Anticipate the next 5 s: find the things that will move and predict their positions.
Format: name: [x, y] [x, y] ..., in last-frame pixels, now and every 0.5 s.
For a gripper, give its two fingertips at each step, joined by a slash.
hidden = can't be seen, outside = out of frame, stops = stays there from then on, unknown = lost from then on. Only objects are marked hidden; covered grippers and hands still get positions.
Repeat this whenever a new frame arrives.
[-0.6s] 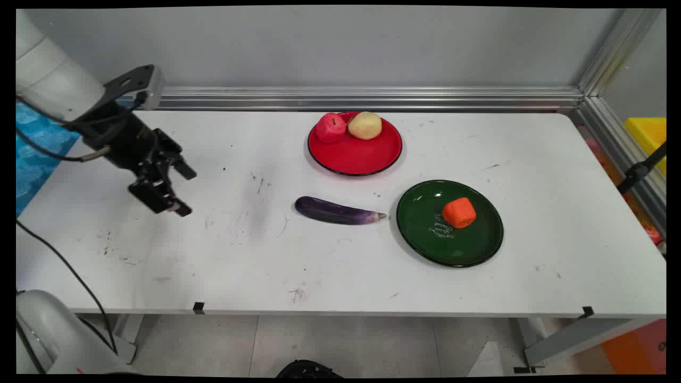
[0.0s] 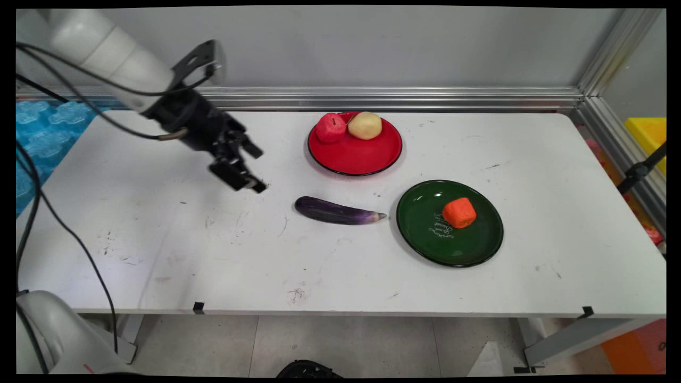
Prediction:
orange carrot chunk: [459, 213] [459, 213] [459, 213] [459, 213] [459, 213] [459, 213] [459, 213] [457, 211] [446, 201] [435, 192] [410, 193]
black robot gripper: [263, 189]/[260, 154] [325, 186]/[317, 151] [387, 182]/[374, 149] [426, 191]/[413, 158] [445, 207]/[436, 177] [459, 223]/[451, 195] [464, 229]/[456, 202] [462, 225]/[454, 201] [449, 215]/[442, 191] [436, 206]/[430, 181] [407, 208]/[407, 182]

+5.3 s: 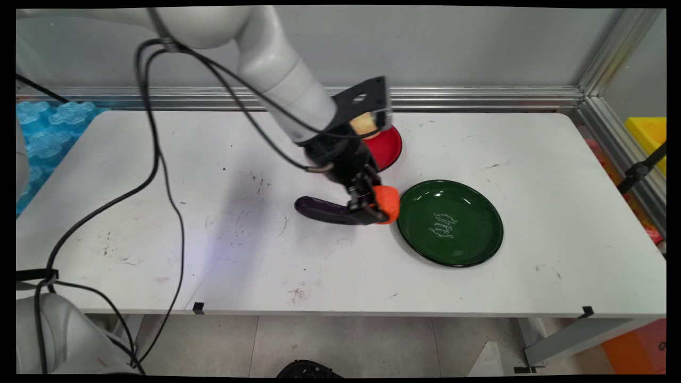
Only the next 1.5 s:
orange carrot chunk: [382, 204] [344, 225] [337, 241] [338, 248]
black robot gripper: [376, 219]/[379, 193] [339, 239]/[343, 212] [332, 254]/[336, 227] [334, 261]/[338, 234]

